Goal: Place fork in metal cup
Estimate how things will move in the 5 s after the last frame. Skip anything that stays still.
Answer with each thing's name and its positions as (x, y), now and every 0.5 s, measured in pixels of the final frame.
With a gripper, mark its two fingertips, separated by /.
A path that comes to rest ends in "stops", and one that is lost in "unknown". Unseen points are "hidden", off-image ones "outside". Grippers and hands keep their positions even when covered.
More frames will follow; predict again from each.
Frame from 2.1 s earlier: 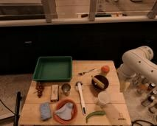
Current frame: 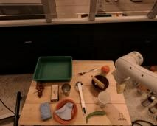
robot's right gripper: (121, 92)/(115, 75) (119, 92)/(112, 76) (118, 93)/(109, 77) (116, 93)/(106, 78) (115, 86)/(104, 72) (110, 81)/(99, 68) (102, 77)/(92, 65) (92, 74)/(83, 62) (90, 73)/(83, 61) (90, 73)/(83, 61) (89, 74)/(83, 62)

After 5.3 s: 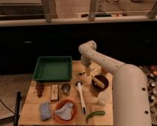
silver fork: (87, 72) (87, 72) (87, 72) (87, 72) (88, 73) (89, 75) (87, 74) (86, 75) (85, 75) (84, 76) (84, 77)
robot's right gripper: (89, 75)/(83, 64) (91, 76)/(85, 65) (91, 78)/(86, 67) (91, 77)/(87, 70) (90, 74)/(90, 73) (90, 75)/(90, 74) (88, 74)/(88, 73) (89, 74)/(89, 73) (90, 77)/(87, 71) (89, 76)/(86, 72) (89, 76)/(86, 73)

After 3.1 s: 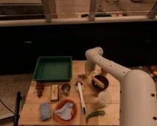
silver fork: (87, 74) (86, 75) (85, 76) (84, 76) (84, 77) (83, 78) (82, 79) (81, 80) (80, 81) (80, 82) (79, 81)
robot's right gripper: (88, 73)/(88, 73) (89, 74)/(88, 72) (91, 77)/(87, 71) (89, 76)/(87, 73) (88, 76)/(86, 73) (87, 75)/(86, 74) (86, 76)/(85, 75) (85, 78)/(84, 77) (85, 78)/(83, 77) (84, 77)/(82, 76) (82, 77)/(81, 76)

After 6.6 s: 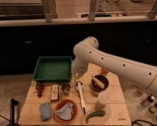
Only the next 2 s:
silver fork: (76, 81) (75, 81) (74, 81) (73, 82) (70, 83)
robot's right gripper: (79, 77)/(77, 77) (78, 78)/(76, 77) (77, 79)/(75, 78) (75, 79)/(73, 79) (72, 80)/(70, 79)

